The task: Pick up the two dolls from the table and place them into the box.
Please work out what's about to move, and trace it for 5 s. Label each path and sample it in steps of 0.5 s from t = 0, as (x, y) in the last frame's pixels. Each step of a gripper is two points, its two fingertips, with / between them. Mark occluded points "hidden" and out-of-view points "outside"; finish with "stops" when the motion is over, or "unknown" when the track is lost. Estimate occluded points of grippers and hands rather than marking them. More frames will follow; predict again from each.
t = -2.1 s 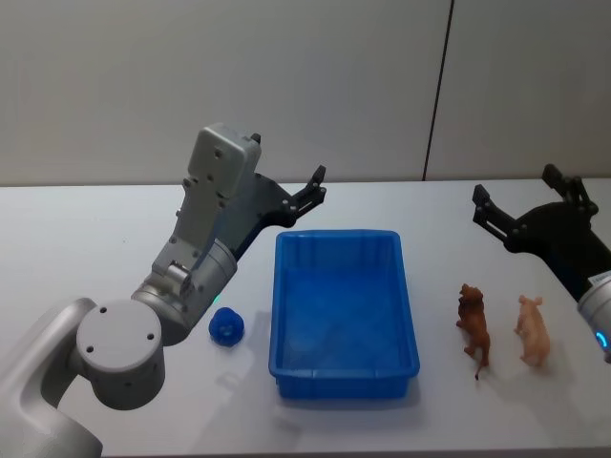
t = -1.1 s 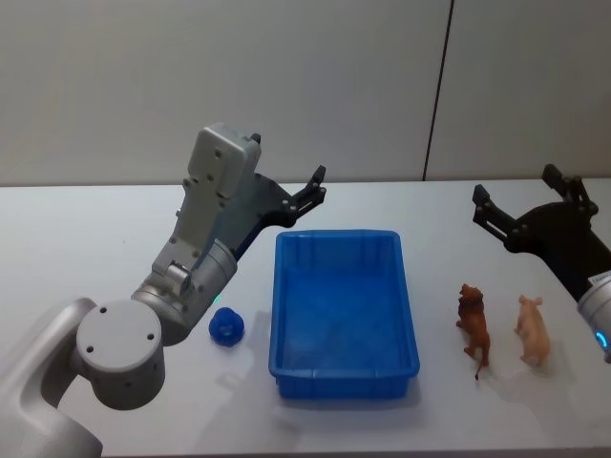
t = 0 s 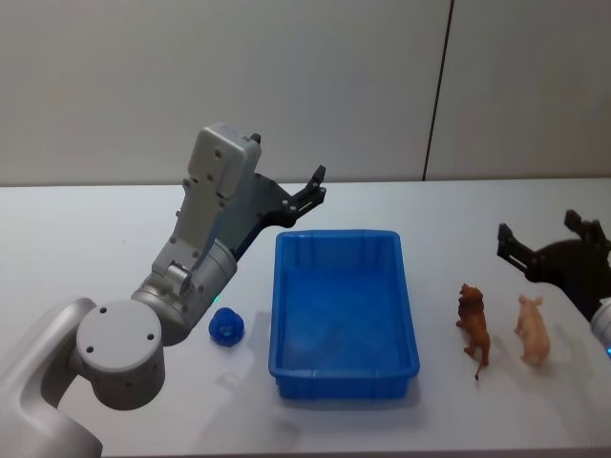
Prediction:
pink toy pig: (533, 331) (533, 331) (533, 331) (531, 328) (527, 318) (512, 284) (474, 260) (416, 289) (357, 319) (324, 338) (324, 338)
robot's right gripper: (506, 232)/(569, 218) (519, 269)/(578, 260) (511, 304)/(568, 298) (505, 325)/(553, 322) (513, 328)/(535, 326) (500, 294)/(522, 291) (460, 262)/(481, 256) (402, 253)/(422, 244) (319, 273)/(354, 246) (307, 284)/(351, 249) (353, 284)/(401, 255)

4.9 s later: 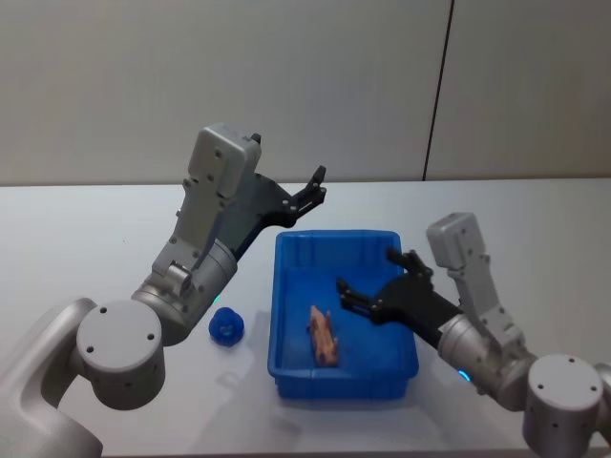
pink toy pig: (324, 338) (324, 338) (324, 338) (324, 338) (324, 338) (324, 338) (324, 338) (321, 339) (309, 346) stops
brown toy lion: (474, 324) (474, 324) (474, 324) (474, 324) (472, 323) (464, 308) (440, 274) (390, 260) (321, 306) (335, 306) (335, 306)
robot's right gripper: (342, 283)/(389, 254) (400, 287)/(452, 266) (451, 302)/(506, 288) (460, 321)/(514, 310) (460, 331)/(495, 324) (459, 317)/(477, 313) (439, 276)/(457, 271) (386, 256)/(404, 248) (348, 266)/(386, 245) (375, 265)/(426, 243) (413, 262)/(467, 246)

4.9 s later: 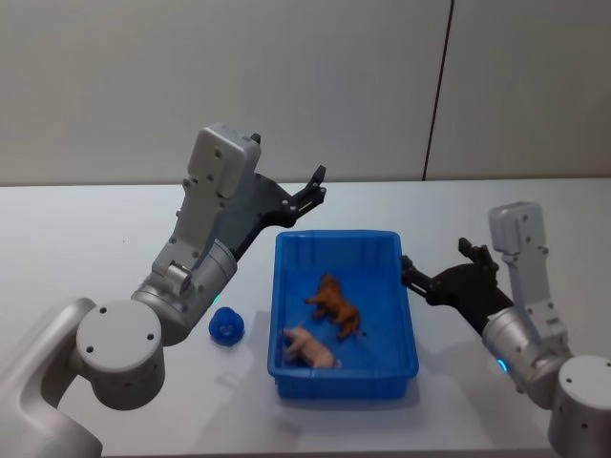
round blue toy: (226, 326) (226, 326) (226, 326) (226, 326) (226, 326) (226, 326) (226, 326) (226, 326) (226, 326) (226, 325) (227, 311)
robot's left gripper: (254, 140)/(315, 171) (233, 159)/(293, 188) (210, 199)/(268, 222) (211, 236)/(265, 257) (213, 268)/(264, 289) (204, 294)/(253, 317) (200, 303)/(247, 328) (199, 305)/(245, 332) (204, 309)/(244, 334) (213, 316)/(233, 329) (214, 311)/(227, 320)
robot's right gripper: (408, 262)/(462, 245) (423, 262)/(478, 247) (427, 262)/(483, 247) stops

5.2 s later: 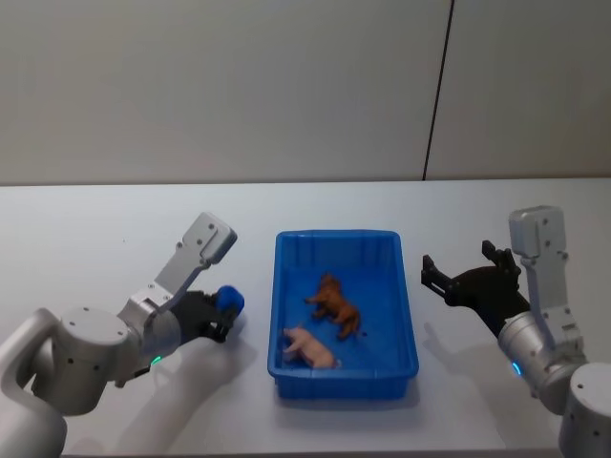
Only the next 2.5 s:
round blue toy: (227, 303) (264, 278) (300, 252) (333, 238) (353, 271) (373, 304)
robot's left gripper: (216, 299)/(228, 307) (237, 252)/(245, 258) (280, 216)/(286, 221) (317, 209)/(336, 229) (306, 197)/(342, 235) (270, 179)/(314, 218)

